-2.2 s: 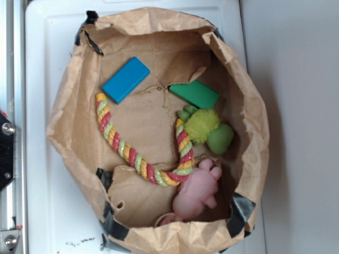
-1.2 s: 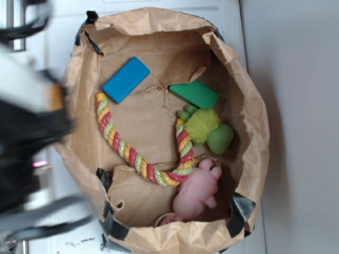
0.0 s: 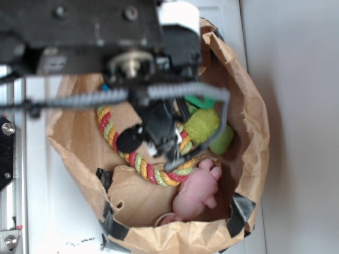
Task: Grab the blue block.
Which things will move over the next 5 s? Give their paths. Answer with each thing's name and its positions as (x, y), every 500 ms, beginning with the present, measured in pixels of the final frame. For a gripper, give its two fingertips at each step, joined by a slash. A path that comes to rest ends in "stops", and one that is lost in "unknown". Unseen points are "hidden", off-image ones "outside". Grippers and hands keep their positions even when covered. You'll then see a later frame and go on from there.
black robot gripper: (160, 144)/(129, 93) (156, 135)/(127, 84) (155, 134)/(126, 83) (163, 132)/(134, 84) (168, 125)/(139, 80) (163, 113)/(131, 68) (155, 108)/(123, 64) (147, 110)/(117, 67) (149, 108)/(119, 66) (151, 106)/(121, 64) (149, 109)/(120, 67)

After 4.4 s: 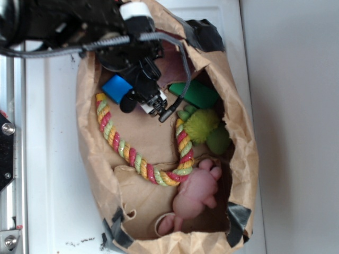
blue block: (126, 80) (126, 80) (126, 80) (127, 80) (127, 80) (127, 81) (130, 83) (133, 86) (134, 89) (134, 89) (130, 86)
black robot gripper: (151, 106)/(122, 63) (150, 108)/(120, 66) (148, 111)/(118, 69) (147, 112)/(118, 70) (147, 111)/(118, 69) (148, 109)/(120, 71) (147, 108)/(123, 75) (146, 106)/(125, 78) (144, 105)/(127, 80) (144, 105)/(127, 80) (141, 103)/(122, 76)

